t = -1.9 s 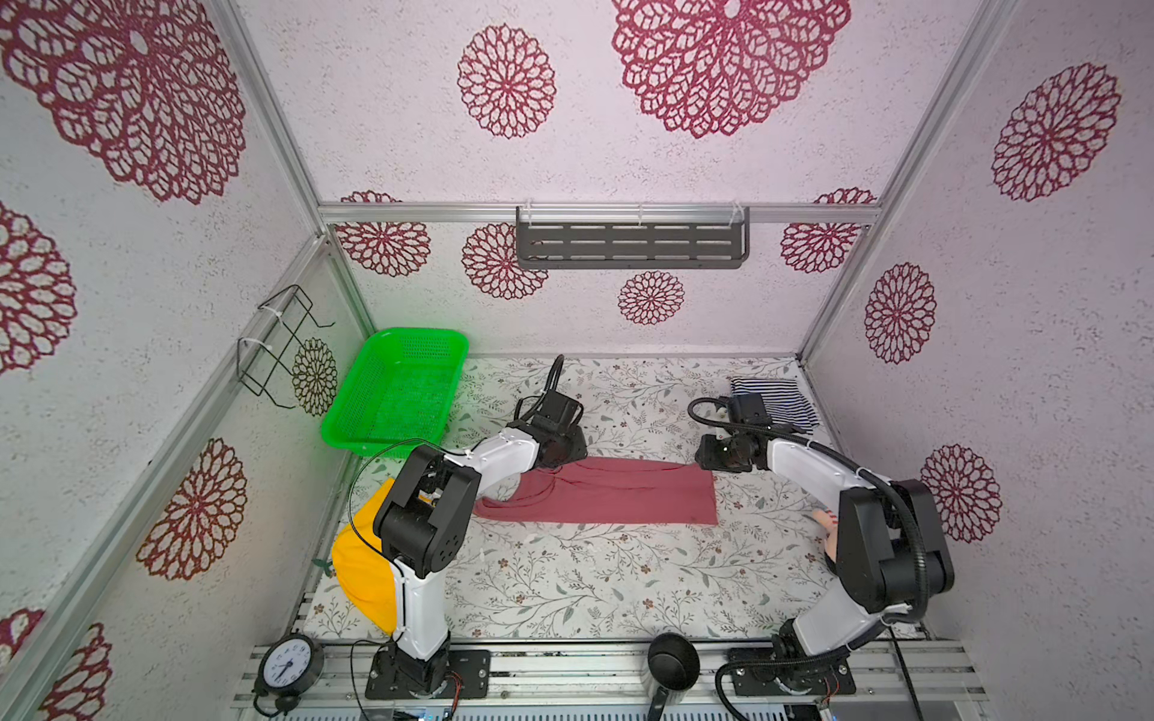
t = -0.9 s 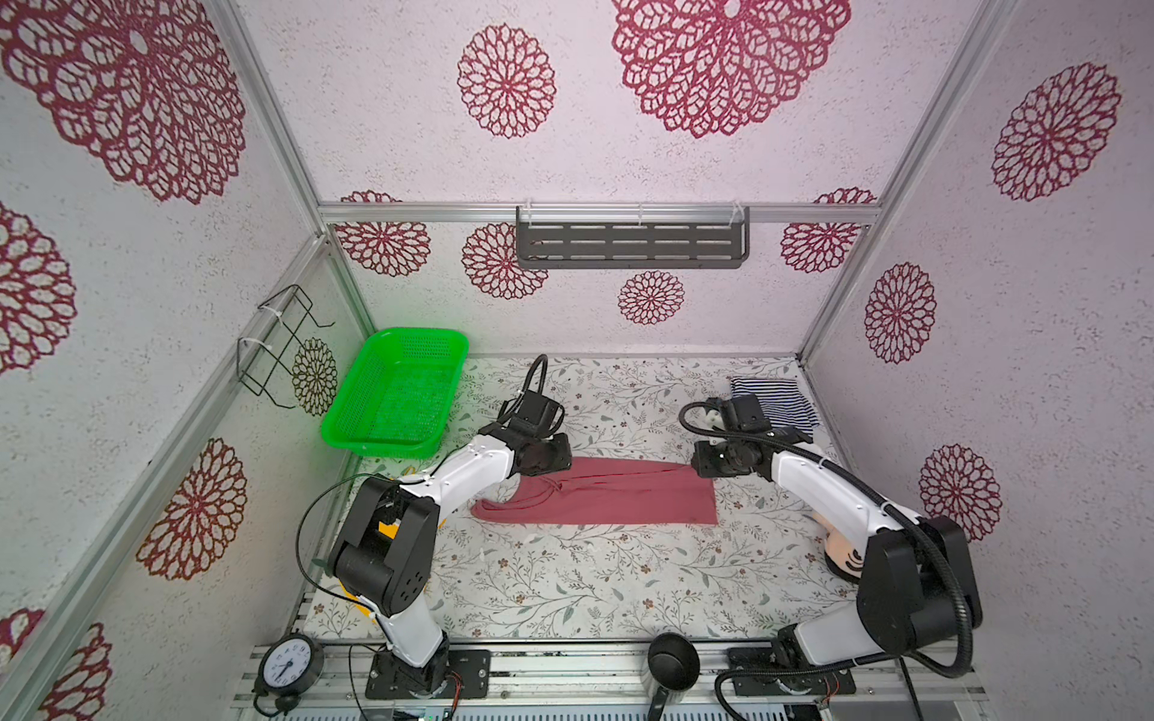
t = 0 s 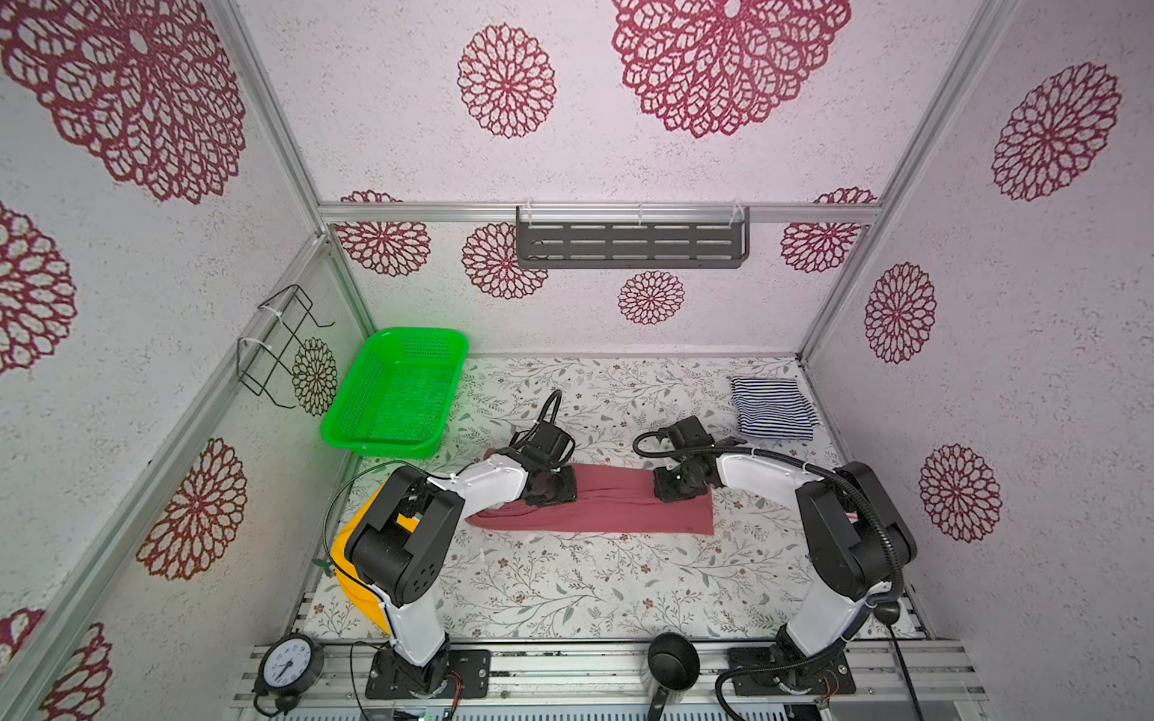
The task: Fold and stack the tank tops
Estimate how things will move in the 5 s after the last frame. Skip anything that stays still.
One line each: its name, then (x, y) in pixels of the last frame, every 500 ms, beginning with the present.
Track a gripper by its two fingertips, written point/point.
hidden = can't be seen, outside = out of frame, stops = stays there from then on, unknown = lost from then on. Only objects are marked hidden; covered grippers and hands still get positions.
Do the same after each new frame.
robot's left gripper: (558, 496)/(575, 493) (554, 496)/(577, 493) (541, 489)/(565, 483) (531, 490)/(554, 483) (527, 481)/(551, 474) (532, 475)/(555, 468) (563, 467)/(588, 461) (555, 498)/(579, 492) (581, 462)/(604, 457) (554, 470)/(580, 471) (516, 487)/(551, 478)
robot's right gripper: (656, 494)/(665, 492) (648, 485)/(658, 482) (610, 487)/(619, 485) (625, 514)/(634, 511) (649, 490)/(658, 489) (668, 517)/(677, 516) (665, 497)/(674, 496) (678, 507)/(686, 506) (662, 526)/(669, 525) (659, 531)/(667, 530) (650, 505)/(673, 496)

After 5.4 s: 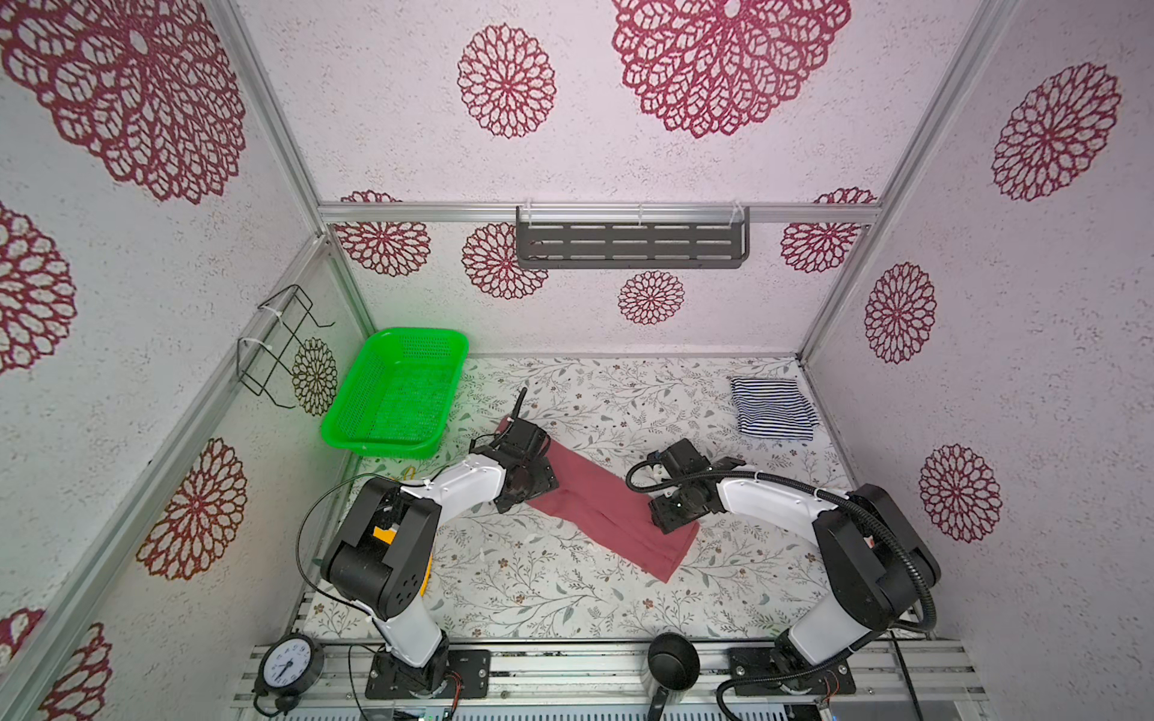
red tank top: (602, 503) (611, 499) (616, 492) (617, 483) (618, 478) (618, 478) (618, 478) (615, 483) (608, 482) (603, 466) (600, 457)
robot's left gripper: (514, 499)/(549, 482) (532, 470)/(566, 454) (582, 427)/(616, 421) (559, 431)/(596, 430) (565, 515)/(606, 504) (587, 569)/(610, 555) (603, 576)/(620, 565) (600, 580)/(601, 580) (583, 568)/(583, 567) (565, 504)/(566, 504) (570, 462)/(571, 462)
robot's right gripper: (656, 522)/(679, 511) (659, 524)/(676, 519) (650, 541)/(669, 539) (647, 537)/(678, 536) (662, 542)/(689, 546) (660, 558)/(679, 562) (657, 563)/(675, 567) (661, 570)/(664, 571) (648, 552)/(650, 552) (635, 493)/(636, 493) (630, 463)/(631, 463)

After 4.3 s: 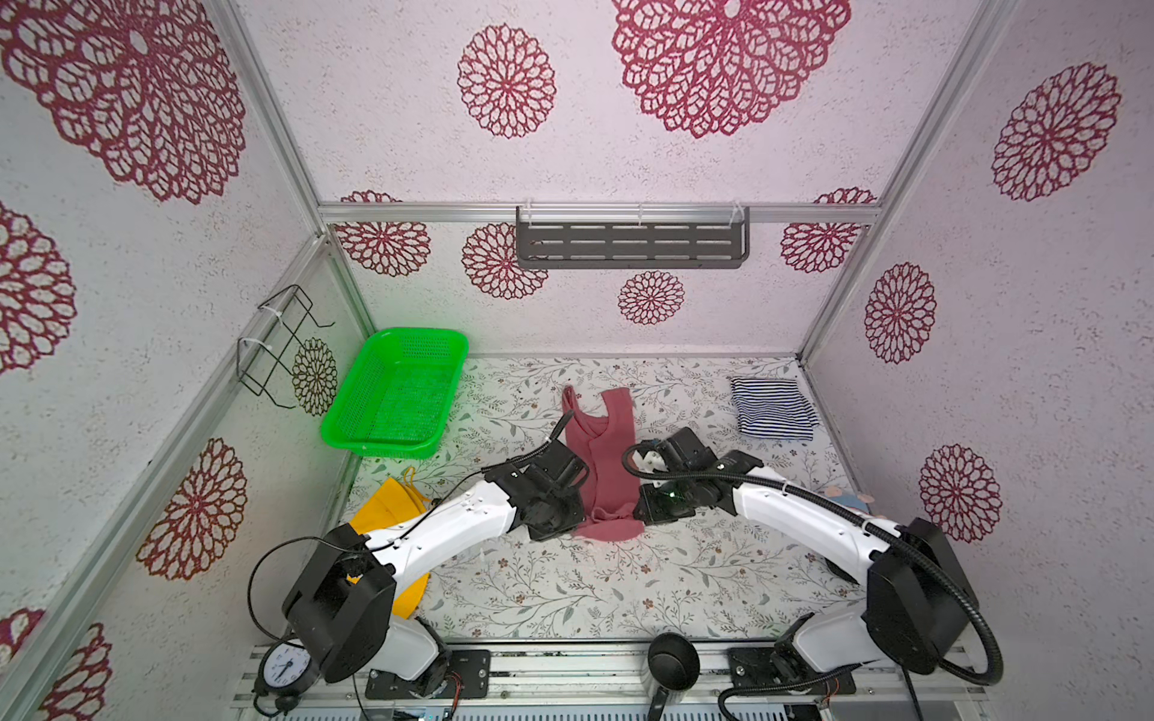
robot's left gripper: (573, 524)/(574, 524) (570, 469)/(571, 469) (569, 448)/(570, 448) (546, 431)/(570, 422) (569, 469)/(585, 458) (572, 465)/(587, 454) (575, 462)/(589, 451) (548, 471)/(577, 455) (552, 514)/(579, 495) (565, 504)/(572, 498) (560, 516)/(561, 515)
robot's right gripper: (635, 516)/(637, 515) (633, 473)/(635, 473) (629, 454)/(632, 454) (631, 438)/(653, 436) (597, 481)/(604, 482) (590, 482)/(594, 483) (616, 525)/(622, 526) (617, 486)/(636, 487) (621, 497)/(639, 498) (624, 498)/(634, 500) (633, 513)/(634, 513)

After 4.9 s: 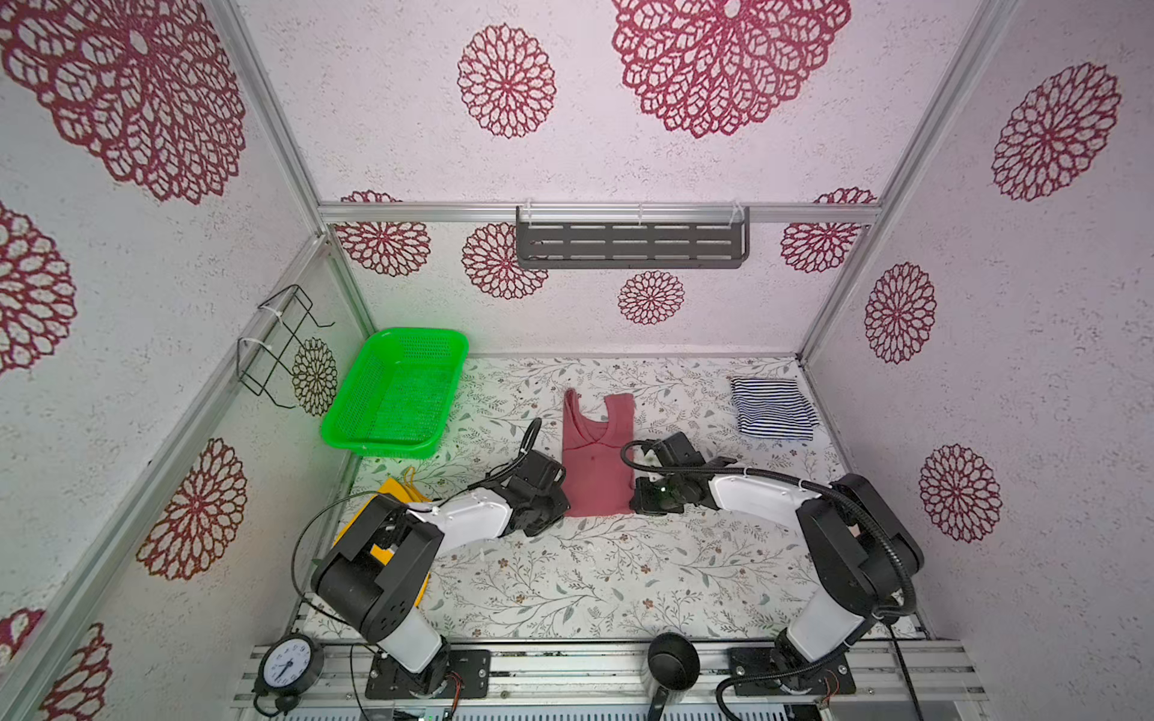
robot's left gripper: (560, 511)/(561, 511) (562, 530)/(563, 530) (563, 472)/(564, 472) (571, 440)/(572, 440) (574, 418)/(574, 417) (559, 409)/(583, 398) (581, 419)/(597, 410) (576, 432)/(590, 420) (563, 407)/(579, 394) (569, 415)/(576, 408) (577, 418)/(581, 413)
robot's right gripper: (632, 506)/(633, 506) (638, 530)/(639, 530) (637, 492)/(638, 492) (644, 468)/(645, 468) (641, 447)/(642, 447) (641, 432)/(664, 434) (618, 435)/(626, 436) (631, 442)/(638, 445) (636, 418)/(653, 421) (613, 418)/(632, 415) (605, 427)/(608, 426)

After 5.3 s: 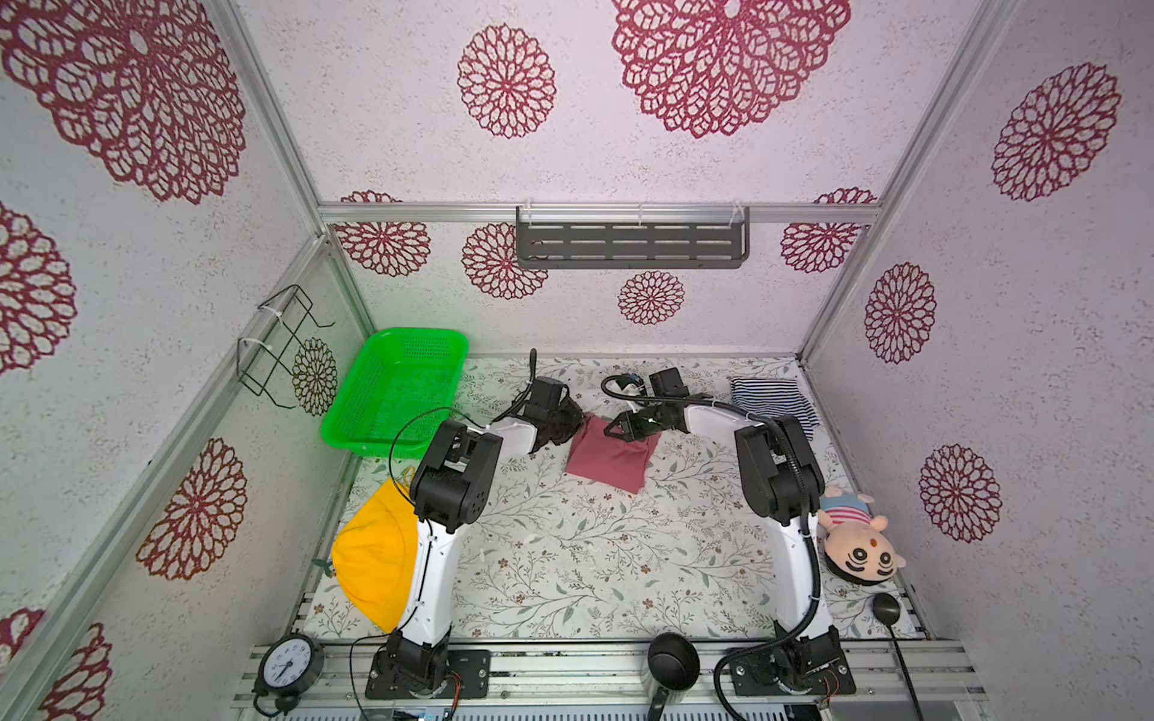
red tank top: (611, 452) (611, 452) (609, 451) (610, 451) (611, 452) (613, 448) (619, 438) (625, 427) (672, 396) (710, 380) (749, 381)
robot's left gripper: (584, 419)/(587, 416) (590, 429)/(599, 418) (572, 412)/(586, 392) (569, 425)/(592, 403) (569, 442)/(600, 426) (574, 447)/(600, 434) (590, 450)/(600, 445) (601, 432)/(603, 431) (660, 382)/(662, 381) (693, 370)/(695, 369) (672, 385)/(696, 370)
robot's right gripper: (605, 432)/(607, 431) (604, 427)/(606, 426) (602, 427)/(604, 426) (607, 422)/(633, 421) (637, 445)/(665, 455) (629, 460)/(650, 472) (630, 460)/(637, 465) (636, 440)/(637, 440) (684, 411)/(685, 411) (734, 374)/(735, 375) (782, 369)/(783, 370)

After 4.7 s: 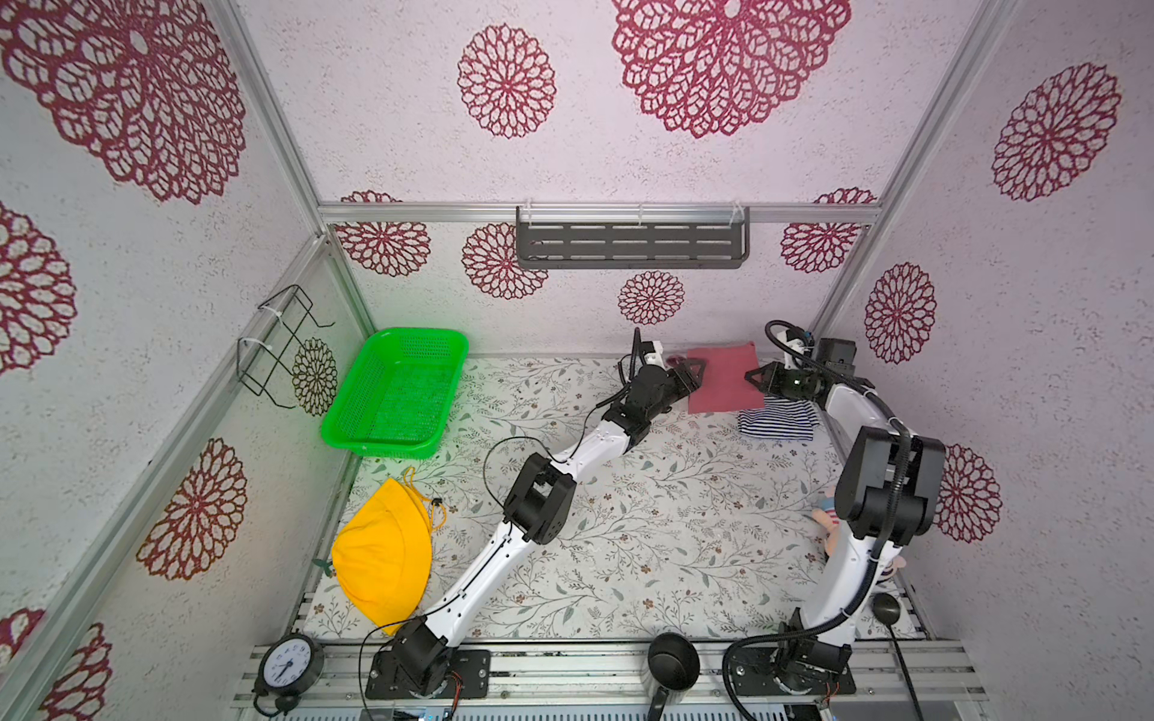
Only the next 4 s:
red tank top: (719, 379) (768, 382) (768, 398) stops
robot's left gripper: (688, 370)/(703, 360) (662, 389)/(685, 373) (624, 379)/(649, 360) (495, 343)/(540, 327) (378, 476)/(425, 456) (375, 471)/(419, 453) (390, 456)/(433, 442) stops
robot's right gripper: (749, 374)/(750, 375) (794, 371)/(795, 371) (784, 393)/(805, 409) (781, 380)/(824, 387) (723, 473)/(768, 472) (721, 458)/(767, 458) (719, 455)/(764, 454) (718, 452)/(763, 449) (740, 461)/(786, 465)

